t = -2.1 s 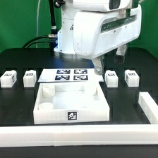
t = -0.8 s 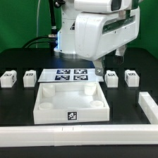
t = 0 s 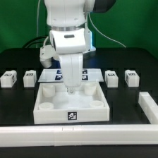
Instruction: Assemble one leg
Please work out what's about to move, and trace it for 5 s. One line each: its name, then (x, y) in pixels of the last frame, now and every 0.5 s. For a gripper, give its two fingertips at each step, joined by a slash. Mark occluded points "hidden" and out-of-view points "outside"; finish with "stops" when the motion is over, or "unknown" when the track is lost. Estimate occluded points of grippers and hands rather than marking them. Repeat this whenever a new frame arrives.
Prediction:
white square tabletop: (72, 103) (72, 103) (74, 105) (82, 107) (91, 109) (110, 110) (114, 111) stops
gripper: (71, 92)/(68, 80) (70, 96)/(67, 84) (69, 92)/(68, 87) (68, 90)/(68, 89) (78, 92)/(77, 90) (102, 95)/(101, 94) (105, 96)/(105, 94) (106, 101)/(104, 90) (106, 102)/(103, 89) (108, 84)/(108, 74) (126, 68)/(136, 61)

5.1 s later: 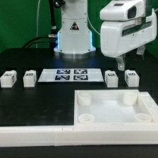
white table leg with markers: (132, 78) (132, 78) (132, 78) (132, 78) (132, 78) (132, 78) (132, 78) (133, 78) (135, 73) (136, 60) (137, 56)
gripper: (125, 68)/(137, 61) (133, 74)/(156, 69) (127, 73)/(150, 69) (125, 71)/(148, 67) (126, 71)/(148, 68) (126, 74)/(147, 71) (125, 77)/(146, 74) (131, 76)/(140, 75) (131, 76)/(140, 75) (133, 62)/(143, 60) (132, 42)/(145, 40)

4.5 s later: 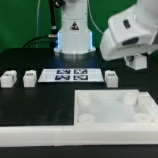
white table leg with markers: (136, 60) (137, 56) (138, 51) (144, 46) (151, 41) (152, 41) (147, 43) (133, 53) (125, 71) (141, 84) (151, 91)
gripper: (133, 62)/(143, 60) (132, 42)/(145, 40) (132, 44)/(144, 42) (140, 31)/(156, 28) (144, 30)/outside (144, 30)/outside (144, 30)/outside (119, 40)/(135, 38) (112, 67)/(127, 65) (131, 74)/(144, 72) (143, 83)/(155, 80)

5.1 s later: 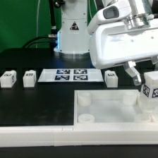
white table leg with markers: (153, 92) (151, 95) (149, 96) (146, 96) (145, 98) stops
gripper: (143, 84)/(156, 81) (141, 86)/(154, 83) (139, 87)/(152, 84) (137, 87)/(150, 84) (136, 92)/(149, 89) (129, 94)/(156, 88) (128, 94)/(157, 88) (135, 84)/outside (139, 82)/outside (134, 88)/outside (131, 92)/outside

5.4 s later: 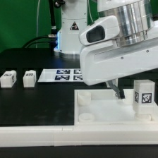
gripper: (124, 98)/(157, 89) (133, 95)/(148, 92) (134, 95)/(148, 95) (146, 93)/(154, 97) (142, 92)/outside (138, 94)/outside (131, 101)/outside (134, 100)/(157, 96) (134, 99)/(154, 99) (140, 95)/(153, 101) (141, 97)/(151, 104)

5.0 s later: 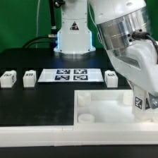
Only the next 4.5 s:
gripper: (141, 97)/(151, 104) (137, 94)/outside (131, 99)/outside (135, 102)/outside (136, 101)/(153, 99) (136, 98)/(146, 101) (139, 97)/(147, 102) (135, 96)/outside (131, 104)/outside (137, 103)/(155, 101)

